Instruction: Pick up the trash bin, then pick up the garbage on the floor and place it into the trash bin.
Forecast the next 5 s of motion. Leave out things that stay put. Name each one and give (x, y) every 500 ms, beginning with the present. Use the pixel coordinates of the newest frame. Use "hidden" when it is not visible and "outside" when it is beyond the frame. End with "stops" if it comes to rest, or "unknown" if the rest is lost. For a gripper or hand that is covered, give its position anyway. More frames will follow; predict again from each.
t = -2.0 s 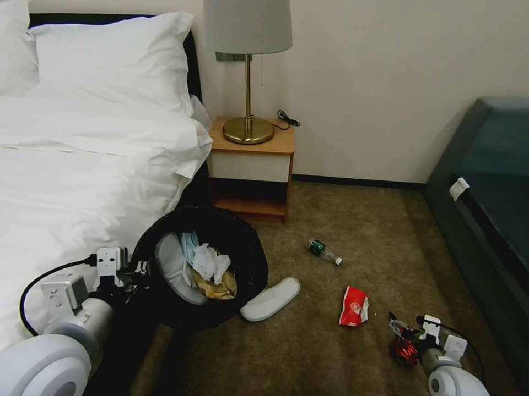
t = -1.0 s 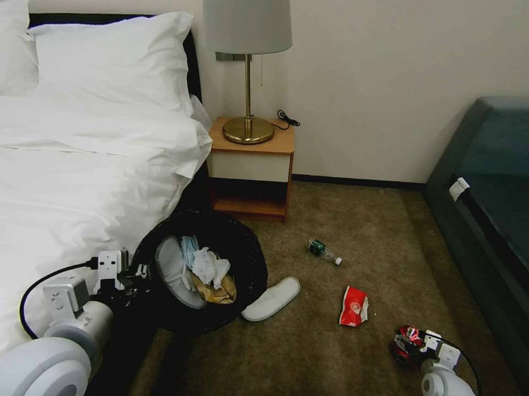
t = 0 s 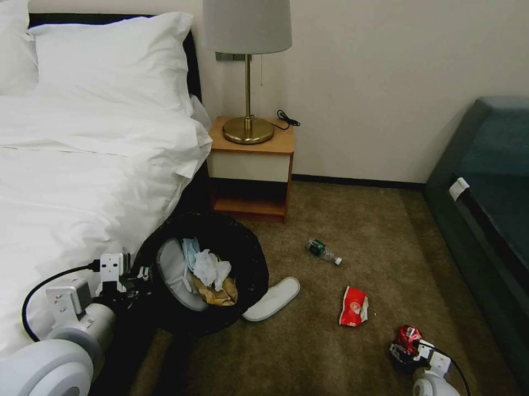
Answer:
black lined trash bin: (202, 273) (201, 273) (201, 274) (206, 274) (217, 274) (219, 274) (218, 271) (217, 270) (213, 270) (210, 271) (209, 272)
crushed red soda can: (408, 340) (412, 322) (416, 304) (388, 218) (292, 190) (241, 219) (229, 248) (230, 261) (225, 260) (221, 261) (221, 262)
robot's left gripper: (149, 263) (149, 263) (148, 263) (152, 263) (166, 260) (166, 259) (166, 258) (166, 258) (161, 258) (156, 259) (156, 260)
robot's right gripper: (411, 352) (408, 345) (416, 320) (390, 218) (295, 199) (247, 234) (246, 242) (254, 231) (319, 188) (365, 231) (358, 286)

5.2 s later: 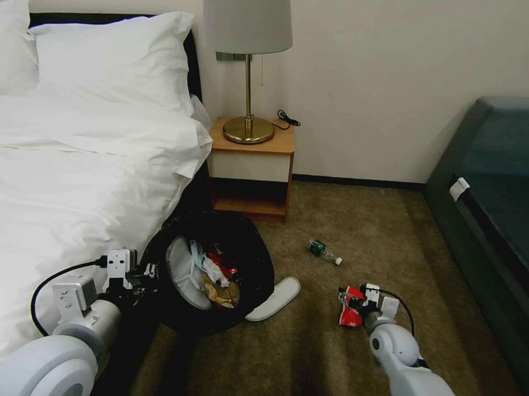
black lined trash bin: (209, 272) (211, 272) (212, 274) (212, 275) (211, 276) (211, 277) (211, 275) (216, 276) (219, 274) (219, 273) (218, 267)
crushed red soda can: (221, 262) (223, 262) (224, 263) (224, 264) (224, 265) (223, 266) (224, 265) (229, 265) (232, 264) (233, 263) (231, 255)
red and white paper bag: (354, 307) (354, 307) (354, 307) (357, 308) (359, 307) (357, 293) (349, 226) (318, 178) (242, 202) (220, 227) (217, 251)
robot's left gripper: (156, 260) (158, 259) (159, 260) (160, 261) (159, 263) (159, 264) (157, 264) (165, 261) (168, 259) stops
robot's right gripper: (355, 296) (365, 299) (360, 310) (363, 314) (360, 313) (362, 304) (367, 226) (316, 182) (236, 203) (226, 233) (235, 232)

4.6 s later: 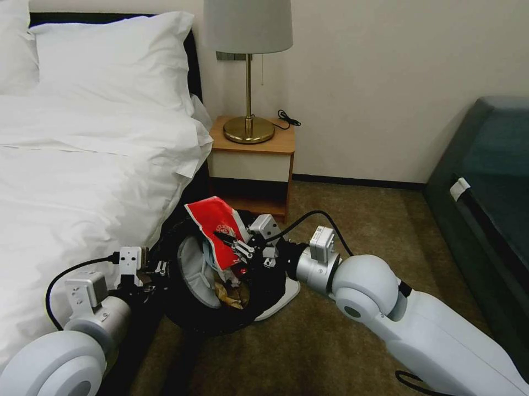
black lined trash bin: (219, 272) (218, 266) (216, 266) (216, 266) (210, 266) (210, 266) (203, 264) (191, 258) (185, 255) stops
crushed red soda can: (233, 262) (231, 253) (228, 255) (229, 255) (223, 255) (223, 256) (216, 254) (205, 248) (200, 245) stops
red and white paper bag: (218, 232) (217, 256) (228, 279) (217, 288) (212, 288) (212, 289) (205, 286) (195, 280) (190, 277) stops
robot's left gripper: (168, 257) (165, 256) (163, 253) (162, 253) (157, 254) (157, 255) (152, 256) (137, 251) (131, 249) stops
robot's right gripper: (226, 233) (235, 230) (237, 209) (284, 146) (355, 196) (356, 249) (341, 266) (329, 272) (312, 279) (300, 293) (277, 298)

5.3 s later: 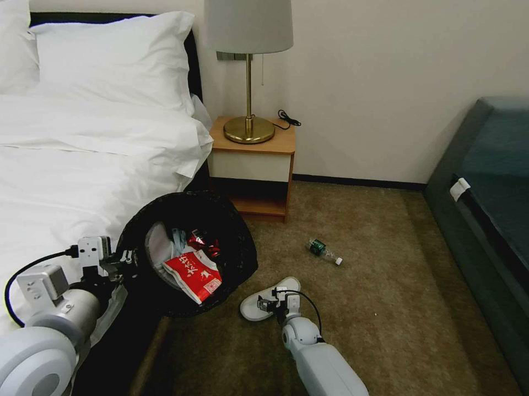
black lined trash bin: (188, 253) (190, 254) (192, 254) (193, 253) (194, 251) (195, 251) (196, 251) (197, 251) (197, 249) (196, 247) (204, 251)
crushed red soda can: (203, 243) (206, 244) (207, 244) (208, 243) (210, 241) (211, 240) (212, 240) (213, 241) (213, 239) (212, 236) (220, 241)
red and white paper bag: (193, 276) (195, 276) (197, 276) (197, 275) (199, 273) (200, 273) (201, 273) (201, 273) (201, 271) (200, 269) (207, 273)
white slipper: (269, 299) (269, 299) (271, 299) (272, 299) (273, 301) (271, 303) (270, 302) (272, 303) (286, 295) (306, 281) (308, 244)
robot's left gripper: (133, 246) (135, 246) (138, 245) (139, 245) (140, 243) (141, 242) (143, 241) (143, 241) (144, 241) (142, 238) (139, 238)
robot's right gripper: (273, 299) (273, 293) (278, 291) (281, 293) (280, 298) (276, 307) (276, 310) (277, 312) (277, 313) (310, 281) (358, 264)

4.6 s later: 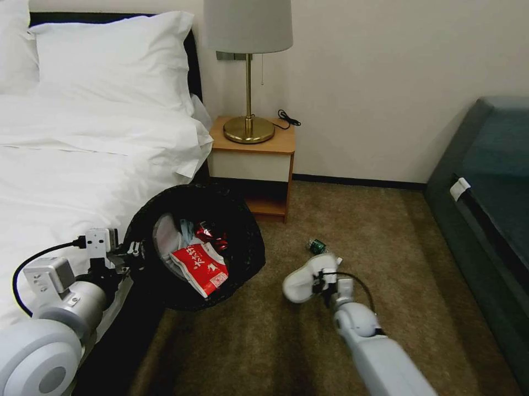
black lined trash bin: (196, 247) (206, 252) (216, 258) (226, 263) (239, 262) (252, 260) (246, 252) (245, 249) (239, 257) (225, 255) (222, 257)
crushed red soda can: (212, 236) (222, 243) (231, 249) (241, 256) hidden hidden (259, 248) (257, 247) (252, 252) (239, 250) (236, 252)
red and white paper bag: (200, 268) (209, 274) (218, 280) (227, 285) (240, 284) (252, 283) (247, 276) (245, 273) (241, 279) (228, 276) (225, 277)
white slipper: (310, 278) (308, 235) (306, 192) (304, 149) (269, 194) (234, 238) (228, 250) (226, 248) (221, 255) (207, 253) (204, 255)
robot's left gripper: (141, 238) (138, 239) (149, 244) (179, 247) (206, 244) (204, 241) (198, 236) (195, 234) (189, 242) (175, 241) (171, 242)
robot's right gripper: (319, 276) (367, 254) (370, 180) (316, 151) (270, 197) (248, 233) (250, 230) (265, 209) (314, 162) (387, 181) (414, 211)

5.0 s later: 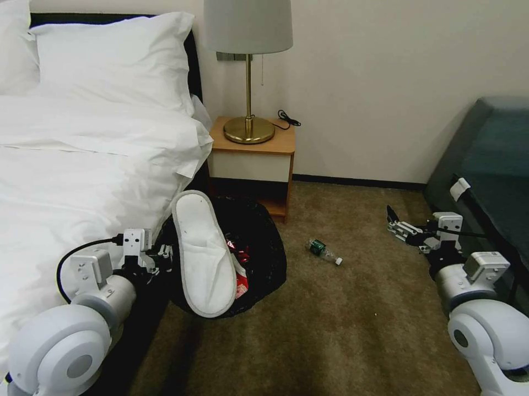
plastic bottle with green label: (323, 252) (325, 261) (328, 274) (332, 291) (337, 307) (337, 307) (336, 306) (336, 306) (333, 310) (345, 295) (357, 281)
robot's right gripper: (414, 211) (410, 209) (404, 212) (399, 214) (388, 225) (354, 262) (351, 281) (328, 300) (327, 302) (329, 305) (342, 290)

